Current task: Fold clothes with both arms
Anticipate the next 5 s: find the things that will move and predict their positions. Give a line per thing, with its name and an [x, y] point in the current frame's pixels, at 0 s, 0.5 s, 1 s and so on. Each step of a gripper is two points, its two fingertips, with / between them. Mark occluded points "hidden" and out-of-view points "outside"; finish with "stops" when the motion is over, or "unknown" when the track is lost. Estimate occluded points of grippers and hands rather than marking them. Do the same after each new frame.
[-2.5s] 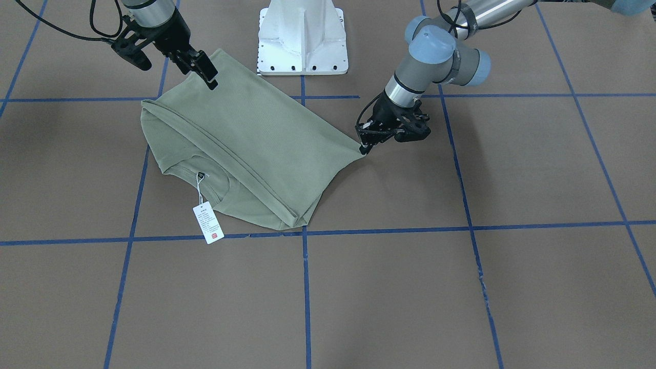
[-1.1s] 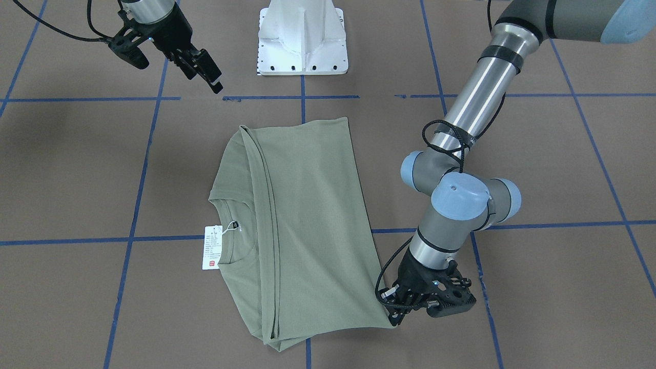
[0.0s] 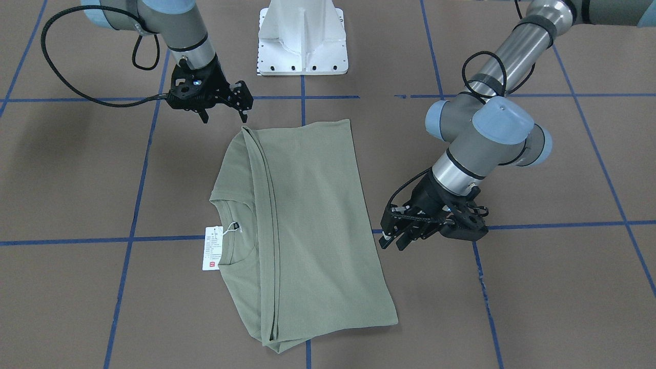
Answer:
robot's left gripper: [396, 249]/[381, 247] [403, 239]/[387, 237] [407, 238]/[391, 236] [406, 237]/[391, 236] [404, 236]/[389, 235] [403, 236]/[388, 235] [403, 236]/[387, 235] [403, 236]/[387, 235] [400, 236]/[385, 235] [397, 233]/[381, 232] [395, 231]/[380, 230]
robot's right gripper: [244, 121]/[209, 121] [259, 126]/[226, 136] [256, 132]/[240, 138] [250, 135]/[249, 136] [237, 136]/[236, 136] [233, 127]/[232, 127] [237, 126]/[226, 129] [249, 126]/[216, 126] [242, 138]/[215, 126] [244, 140]/[222, 128] [245, 142]/[225, 131]

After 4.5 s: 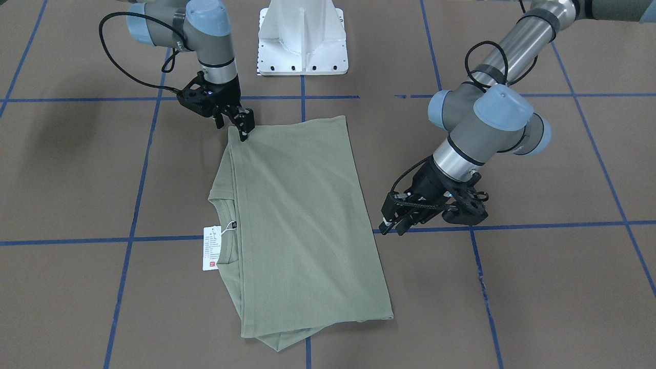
robot's left gripper: [397, 233]/[381, 232] [395, 231]/[380, 230] [396, 231]/[381, 230] [396, 231]/[381, 230] [396, 231]/[381, 230] [396, 230]/[381, 229] [386, 194]/[373, 194] [351, 138]/[338, 139] [348, 120]/[335, 122] [348, 115]/[336, 117] [344, 115]/[336, 117]
robot's right gripper: [244, 140]/[222, 128] [245, 142]/[225, 132] [244, 145]/[223, 134] [243, 146]/[226, 137] [238, 144]/[233, 142] [237, 142]/[235, 142] [233, 131]/[231, 131] [233, 125]/[231, 124] stops

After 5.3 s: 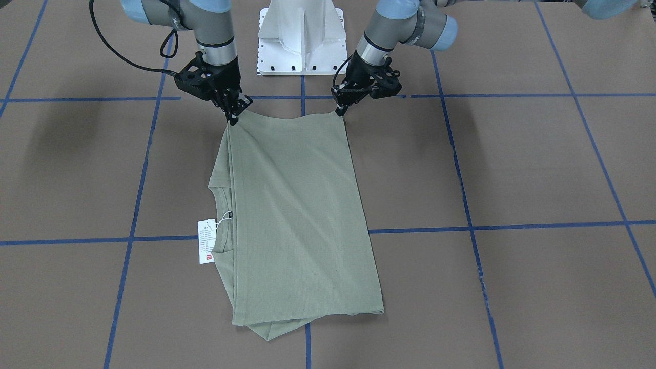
green t-shirt with tag: [294, 222] [293, 205] [291, 180] [289, 165] [287, 177] [285, 191] [283, 204] stops
robot's left gripper: [339, 115]/[339, 115] [362, 99]/[361, 99] [365, 82]/[364, 82] [354, 70]/[353, 70] [347, 108]/[346, 108] [347, 166]/[347, 166] [349, 214]/[348, 214] [380, 255]/[365, 257] [394, 249]/[378, 250] [474, 222]/[457, 218] [575, 192]/[555, 186]
robot's right gripper: [234, 124]/[233, 123] [239, 117]/[238, 116] [247, 74]/[245, 73] [242, 70]/[241, 69] [232, 107]/[231, 106] [223, 172]/[221, 171] [227, 211]/[225, 210] [208, 249]/[188, 244] [177, 264]/[134, 258] [72, 262]/[24, 263] outside

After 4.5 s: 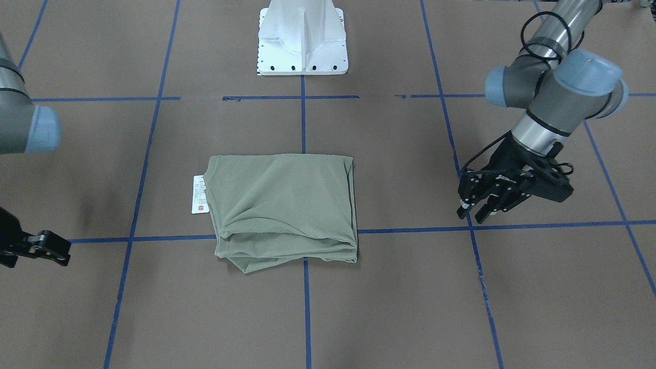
robot's left gripper: [478, 221]/[461, 216] [578, 191]/[559, 184] outside/[635, 158] outside outside outside outside outside stops
robot's right gripper: [67, 261]/[19, 262] outside outside outside outside outside outside outside outside outside outside

